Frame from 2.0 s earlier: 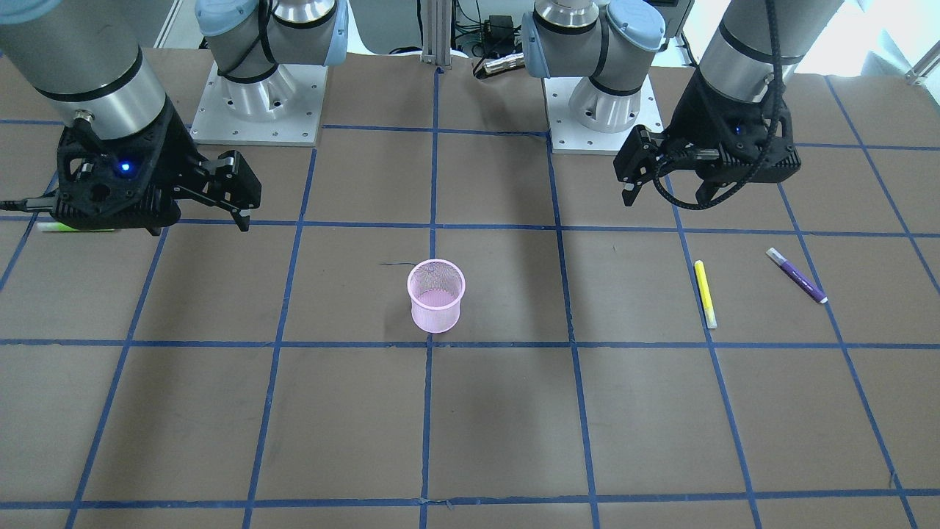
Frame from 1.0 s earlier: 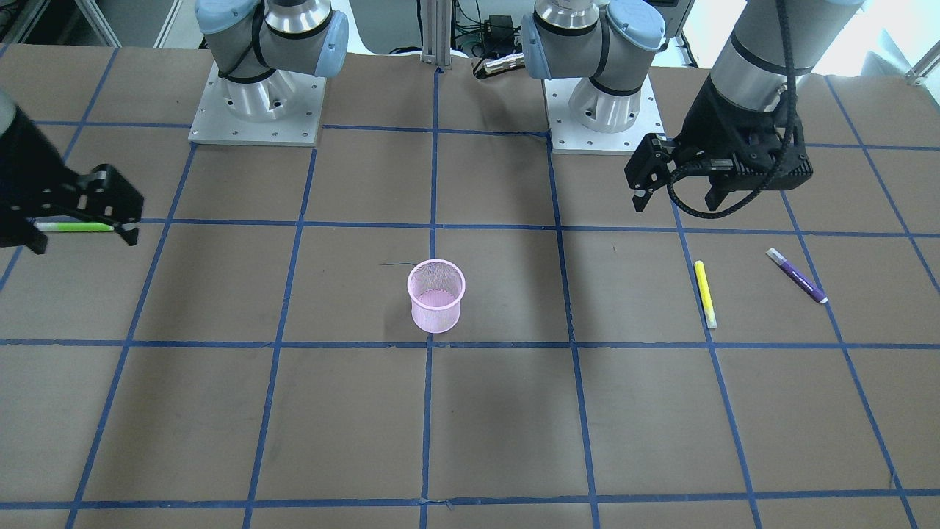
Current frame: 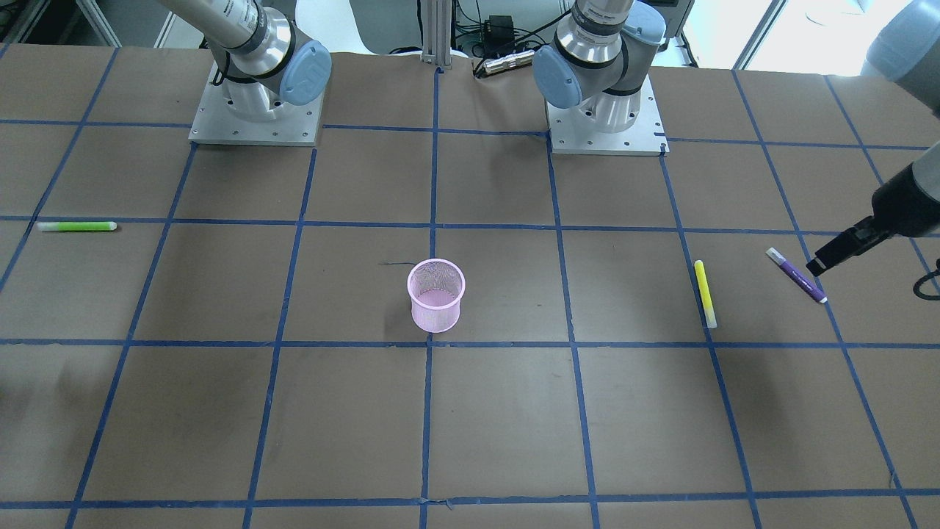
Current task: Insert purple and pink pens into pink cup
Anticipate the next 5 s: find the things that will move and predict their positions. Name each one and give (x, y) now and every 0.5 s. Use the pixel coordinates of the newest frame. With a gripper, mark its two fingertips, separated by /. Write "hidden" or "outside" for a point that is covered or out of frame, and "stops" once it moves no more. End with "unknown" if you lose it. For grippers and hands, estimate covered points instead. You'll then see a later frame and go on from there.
purple pen: (796, 275) (796, 275) (796, 275) (796, 275) (796, 275) (796, 275) (794, 276) (792, 278) (788, 294) (785, 312) (766, 327)
pink pen: hidden hidden hidden hidden hidden (79, 370) (233, 337) (420, 296) (435, 289) (433, 285) (431, 282)
robot's left gripper: (847, 249)/(806, 269) (866, 271)/(833, 295) (854, 274)/(824, 298) (839, 286)/(811, 309) (827, 295)/(807, 312) (826, 296)/(810, 309) (816, 300)/(811, 305) (815, 300)/(810, 304) (859, 314)/(853, 318) (874, 345)/(866, 349) (814, 361)/(804, 366)
robot's right gripper: outside outside outside outside outside (47, 377)/(34, 383) (267, 367)/(254, 374) (439, 309)/(428, 315) (464, 293)/(453, 298) (459, 286)/(448, 291) (464, 285)/(420, 304)

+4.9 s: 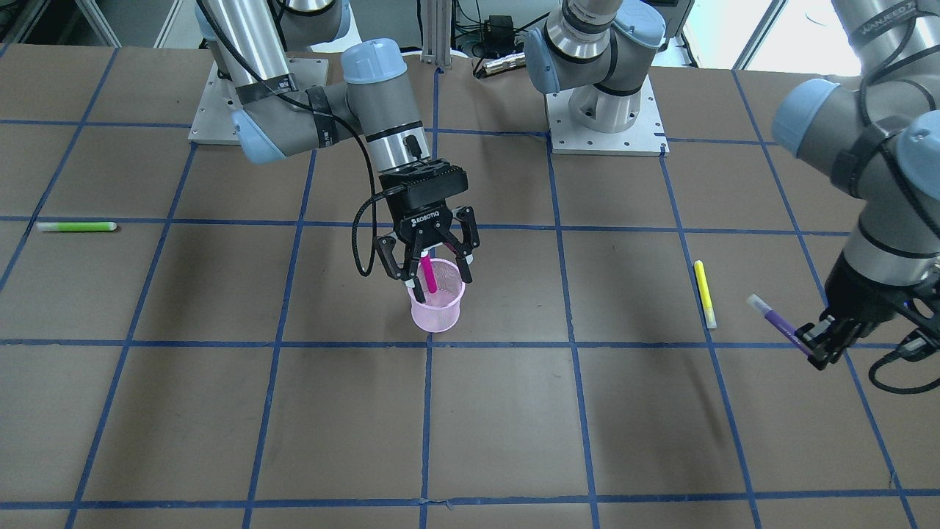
purple pen: (781, 326) (696, 331) (617, 326) (541, 317) (476, 310) (459, 308) (450, 306) (442, 303) stops
robot's left gripper: (829, 359)/(820, 363) (747, 365)/(738, 370) (643, 368)/(634, 373) (550, 344)/(540, 349) (486, 322)/(477, 327) (476, 320)/(467, 325) (469, 317)/(460, 322) (462, 317)/(454, 322) (467, 306)/(435, 323) (510, 303)/(447, 319) (623, 288)/(556, 297)
robot's right gripper: (466, 284)/(427, 301) (402, 319)/(333, 346) (222, 312)/(127, 334) (140, 257)/(41, 271) (187, 208)/(98, 217) (240, 213)/(157, 218) (232, 223)/(149, 220) stops

